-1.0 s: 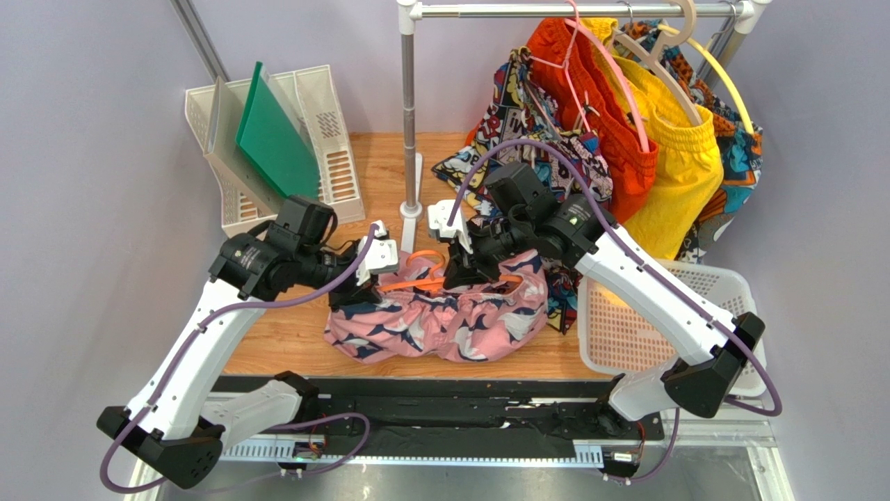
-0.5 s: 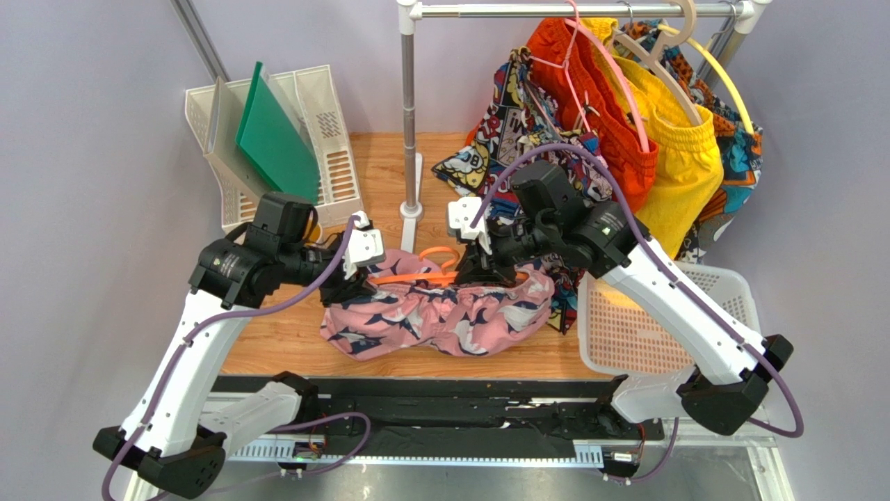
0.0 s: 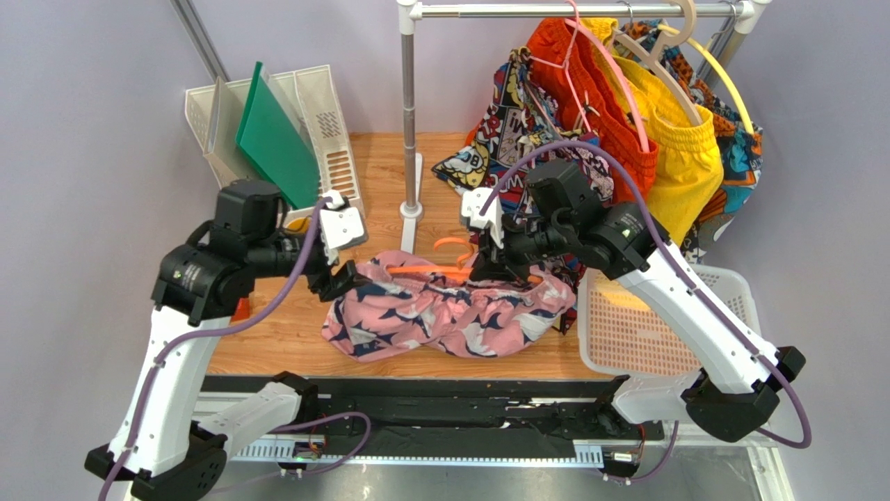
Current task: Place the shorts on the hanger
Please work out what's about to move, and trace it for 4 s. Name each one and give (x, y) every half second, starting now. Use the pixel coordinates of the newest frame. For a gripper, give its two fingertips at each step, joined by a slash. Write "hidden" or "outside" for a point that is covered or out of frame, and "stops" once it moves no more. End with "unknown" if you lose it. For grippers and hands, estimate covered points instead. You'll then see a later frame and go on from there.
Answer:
pink patterned shorts: (448, 309) (478, 255) (496, 198) (492, 150) (489, 137) (485, 141) stops
orange hanger: (462, 269) (525, 194) (542, 120) (534, 68) (526, 52) (512, 52) (502, 58) stops
robot's left gripper: (362, 244)/(372, 279) (362, 197)/(378, 233) (366, 198)/(382, 234) (364, 212)/(380, 247) (362, 220)/(378, 255) (358, 222)/(380, 265) (359, 231)/(384, 257) (351, 219)/(380, 238) unknown
robot's right gripper: (473, 272)/(473, 271) (532, 203)/(533, 202) (551, 125)/(551, 125) (535, 57)/(536, 57) (528, 47)/(528, 47) (503, 58)/(503, 58) (495, 82)/(534, 71) (552, 198)/(595, 172) unknown

